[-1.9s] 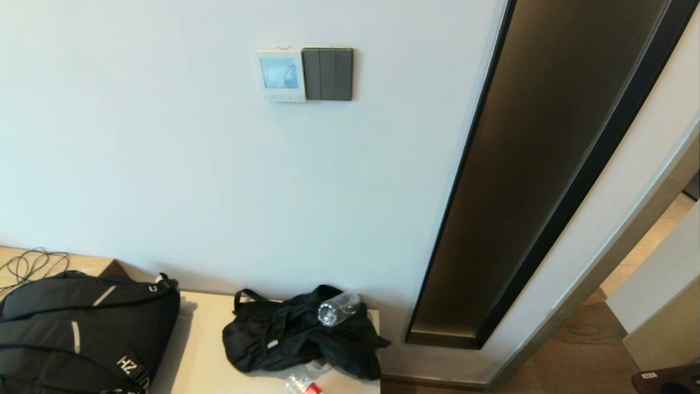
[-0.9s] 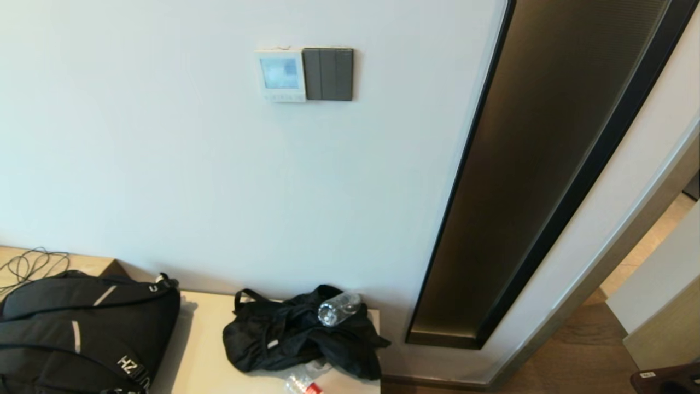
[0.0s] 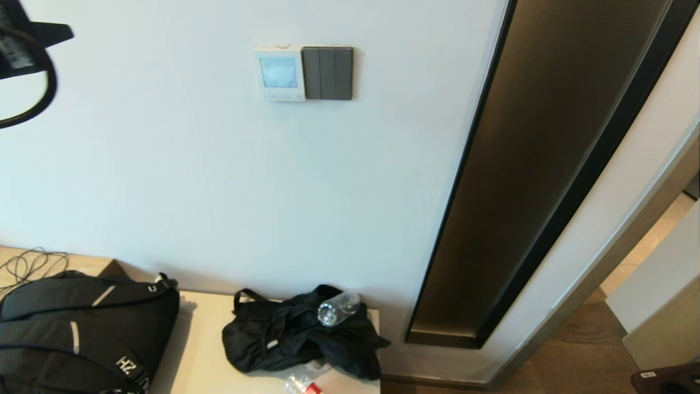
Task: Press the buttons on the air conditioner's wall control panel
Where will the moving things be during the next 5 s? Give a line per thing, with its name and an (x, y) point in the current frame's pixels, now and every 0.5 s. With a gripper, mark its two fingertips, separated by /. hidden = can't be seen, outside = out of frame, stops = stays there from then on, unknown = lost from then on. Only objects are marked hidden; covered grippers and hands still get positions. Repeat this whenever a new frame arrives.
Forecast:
robot's left gripper: (56, 14)/(58, 13) (222, 56)/(223, 56) (275, 86)/(276, 86) (291, 87)/(292, 87) (297, 87)/(298, 87) (301, 90)/(302, 90) (300, 91)/(301, 91) (299, 93)/(300, 93) (286, 96)/(287, 96) (264, 88)/(265, 88) (266, 87)/(267, 87)

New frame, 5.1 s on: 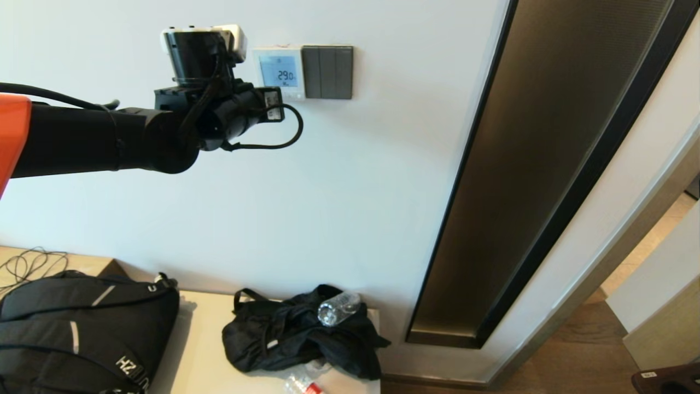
robot's left gripper: (267, 87)/(268, 87) (277, 90)/(278, 89) (287, 93)/(288, 93) (290, 94)/(291, 94) (293, 94)/(294, 94) (286, 94)/(287, 94) (279, 89)/(280, 89) (281, 91)/(282, 91) (285, 89)/(286, 89) stops

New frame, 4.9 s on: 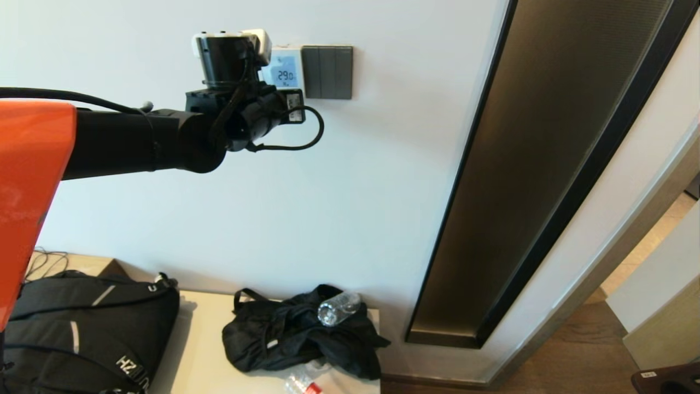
robot's left gripper: (288, 90)/(289, 90) (288, 92)/(288, 92) (272, 84)/(273, 84) (217, 85)/(218, 85) (63, 156)/(65, 156) outside outside outside outside outside outside

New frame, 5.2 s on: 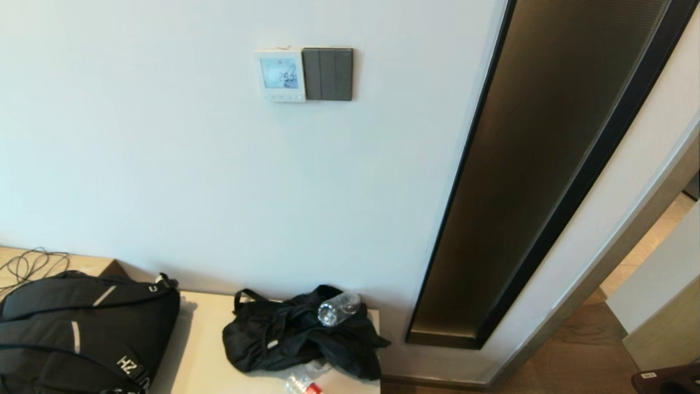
robot's left gripper: outside outside outside outside outside outside outside outside (81, 4)/(83, 3) (241, 61)/(242, 61) (284, 87)/(285, 87)

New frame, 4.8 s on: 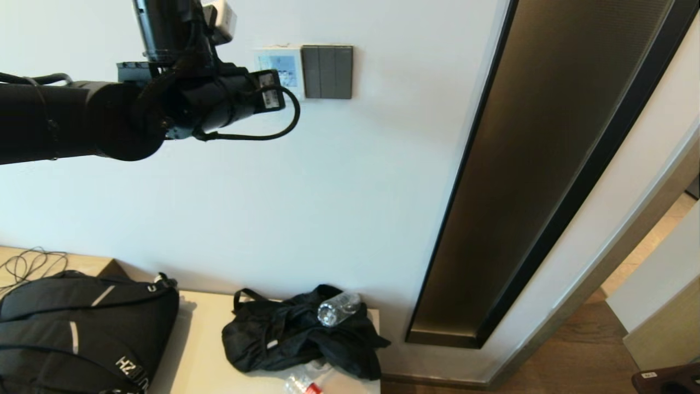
robot's left gripper: (273, 79)/(274, 79) (297, 86)/(298, 86) (306, 91)/(307, 91) (307, 89)/(308, 89) (305, 90)/(307, 90) (302, 92)/(303, 91) (295, 90)/(296, 90) (214, 55)/(215, 55) outside outside outside

